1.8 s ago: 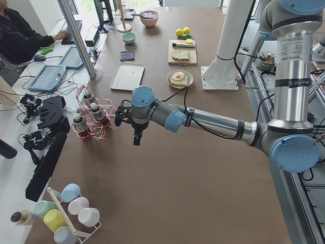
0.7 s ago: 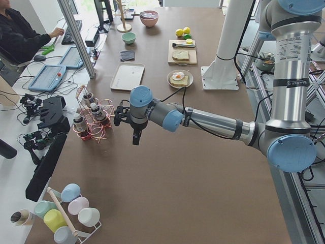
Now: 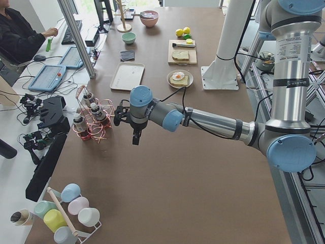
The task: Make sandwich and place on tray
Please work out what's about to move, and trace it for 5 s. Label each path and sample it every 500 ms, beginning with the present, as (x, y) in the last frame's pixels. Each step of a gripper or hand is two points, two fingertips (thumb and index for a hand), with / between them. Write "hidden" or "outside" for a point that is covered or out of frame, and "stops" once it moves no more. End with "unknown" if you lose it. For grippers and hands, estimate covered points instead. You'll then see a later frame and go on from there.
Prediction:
human hand on the left: (54, 32)/(58, 32) (55, 31)/(58, 32) (55, 31)/(58, 32) (60, 27)/(64, 28) (62, 28)/(66, 29) (63, 30)/(67, 30) (60, 33)/(64, 33) (57, 36)/(61, 36) (55, 34)/(59, 34) (53, 32)/(57, 32) (49, 37)/(52, 39)
robot's left gripper: (136, 143)/(140, 127) (137, 143)/(140, 127) (137, 143)/(140, 128) (137, 144)/(140, 128) (137, 142)/(140, 126) (137, 133)/(141, 118) (143, 123)/(144, 109) (149, 111)/(149, 98) (152, 106)/(151, 94) stops
robot's right gripper: (160, 4)/(159, 1) (160, 4)/(159, 1) (160, 4)/(159, 1) (160, 4)/(159, 1) (160, 4)/(158, 1) (158, 4)/(157, 0) (157, 5)/(156, 3) (157, 15)/(156, 13) (159, 22)/(159, 21) (163, 29)/(163, 27) (170, 39)/(170, 36)

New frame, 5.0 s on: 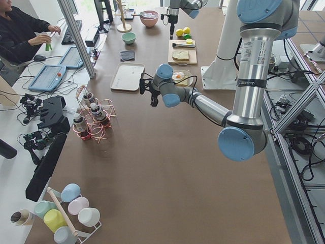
plain bread slice: (180, 55) (180, 55) (180, 55) (180, 55) (178, 52) (176, 50) (175, 50) (174, 56) (178, 66) (182, 74) (180, 75)
human hand on the left: (49, 38)/(51, 40) (49, 39)/(52, 43) (49, 41)/(52, 45) (49, 43)/(53, 48) outside outside outside outside outside outside outside
robot's right gripper: (170, 39)/(171, 37) (177, 48)/(177, 45) (179, 52)/(179, 48) (179, 53)/(178, 51) (178, 53)/(178, 52) (176, 48)/(176, 48) (173, 47)/(173, 47) (175, 56)/(174, 56) (179, 66)/(179, 66) (180, 71)/(180, 70) (177, 71)/(177, 70)

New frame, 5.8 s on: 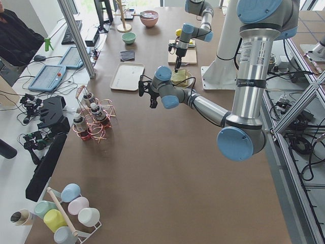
plain bread slice: (178, 76) (178, 76) (178, 76) (178, 76) (178, 76) (178, 76) (177, 75) (171, 73) (157, 69) (144, 64) (135, 65)
round white plate: (180, 79) (180, 79) (180, 79) (180, 79) (180, 79) (180, 79) (180, 79) (173, 77) (160, 73) (147, 68) (138, 69)
bread slice with fried egg: (179, 79) (179, 79) (179, 79) (179, 79) (179, 79) (179, 79) (179, 79) (172, 77) (159, 73) (146, 69) (137, 70)
robot's left gripper: (151, 107)/(150, 94) (151, 104)/(150, 92) (159, 94)/(158, 83) (170, 91)/(169, 80) (177, 92)/(176, 83) (181, 91)/(180, 86) (181, 89)/(181, 88) (179, 85)/(179, 84) (170, 76)/(170, 76) (156, 74)/(156, 74) (138, 78)/(137, 77)
robot's right gripper: (175, 72)/(175, 70) (173, 66)/(173, 63) (166, 53)/(168, 50) (162, 45)/(164, 43) stops

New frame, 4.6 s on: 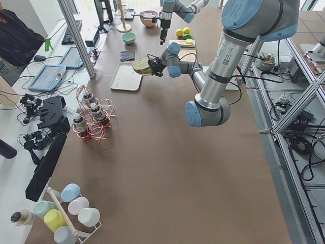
plain bread slice: (141, 64) (133, 66) (125, 68) (120, 69) (121, 71) stops
round white plate: (145, 68) (137, 70) (129, 71) (124, 73) (125, 74) stops
bread slice with fried egg: (144, 68) (136, 70) (128, 72) (123, 74) (124, 75) stops
robot's left gripper: (153, 75)/(152, 75) (136, 78)/(136, 78) (132, 79)/(131, 79) (132, 81)/(131, 79) (135, 84)/(130, 75) (138, 81)/(132, 71) (147, 78)/(142, 68) (146, 81)/(144, 72) (135, 93)/(137, 83) (130, 116)/(134, 103) (141, 150)/(145, 133)
robot's right gripper: (161, 45)/(163, 42) (161, 45)/(163, 43) (161, 45)/(163, 43) (161, 45)/(163, 43) (160, 45)/(162, 43) (159, 44)/(161, 42) (154, 37)/(156, 34) (148, 26)/(149, 21) (149, 14)/(149, 8) (157, 8)/(156, 4) (160, 6)/(159, 2)

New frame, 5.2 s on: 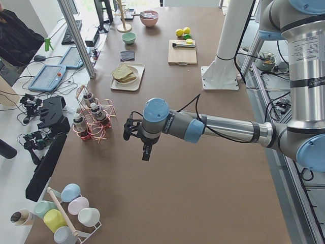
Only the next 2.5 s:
robot's left gripper: (145, 157)/(148, 139) (147, 163)/(150, 145) (146, 166)/(149, 148) stops
robot's right gripper: (161, 6)/(160, 2) (161, 5)/(160, 1) (160, 5)/(159, 1) (158, 4)/(157, 0) (155, 3)/outside (155, 3)/outside

